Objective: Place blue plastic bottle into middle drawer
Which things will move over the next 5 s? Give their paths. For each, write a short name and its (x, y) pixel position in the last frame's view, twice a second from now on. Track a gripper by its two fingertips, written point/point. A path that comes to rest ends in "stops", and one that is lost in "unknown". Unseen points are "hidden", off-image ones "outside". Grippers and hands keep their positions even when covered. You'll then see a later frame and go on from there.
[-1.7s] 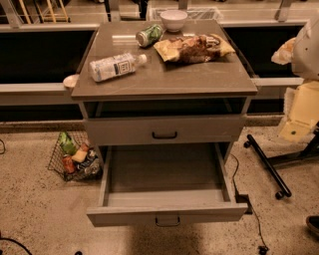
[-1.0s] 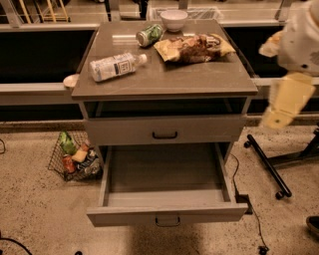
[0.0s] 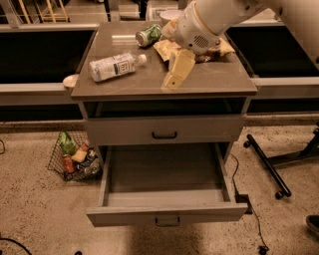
robot gripper with yellow fingers: (165, 90)/(162, 31) (160, 86)/(158, 29) (148, 78)/(148, 24) (135, 72)/(138, 22) (129, 74)/(134, 23) (121, 75)/(125, 27) (113, 77)/(117, 30) (109, 80)/(117, 36) (108, 83)/(118, 42) (109, 84)/(118, 47) (108, 79)/(115, 52)

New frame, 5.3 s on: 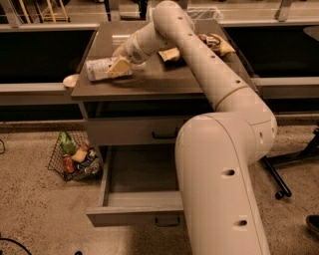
clear plastic bottle with blue-white label: (114, 68) (115, 67) (121, 59) (118, 64) (117, 73) (118, 87) (119, 105) (120, 107) (129, 125) (140, 144) (146, 155)
robot gripper with yellow fingers: (108, 75)/(113, 55) (110, 73)/(113, 57) (114, 66)/(118, 50) (112, 71)/(116, 54) (110, 81)/(114, 64) (109, 96)/(114, 78) (109, 112)/(116, 95) (110, 115)/(117, 98) (120, 133)/(127, 116) (131, 150)/(138, 135) (137, 160)/(144, 146)

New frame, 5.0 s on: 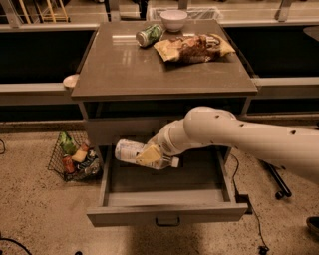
clear plastic bottle with blue-white label: (146, 155) (153, 163) (158, 168) (162, 171) (166, 173) (170, 172) (175, 170) stops
robot gripper with yellow fingers: (137, 160)/(144, 146) (143, 168)/(151, 155) (148, 172)/(156, 160) (153, 175)/(160, 162) (158, 177)/(165, 165) (162, 176)/(169, 164) (167, 175)/(174, 163) (168, 174)/(174, 163) stops

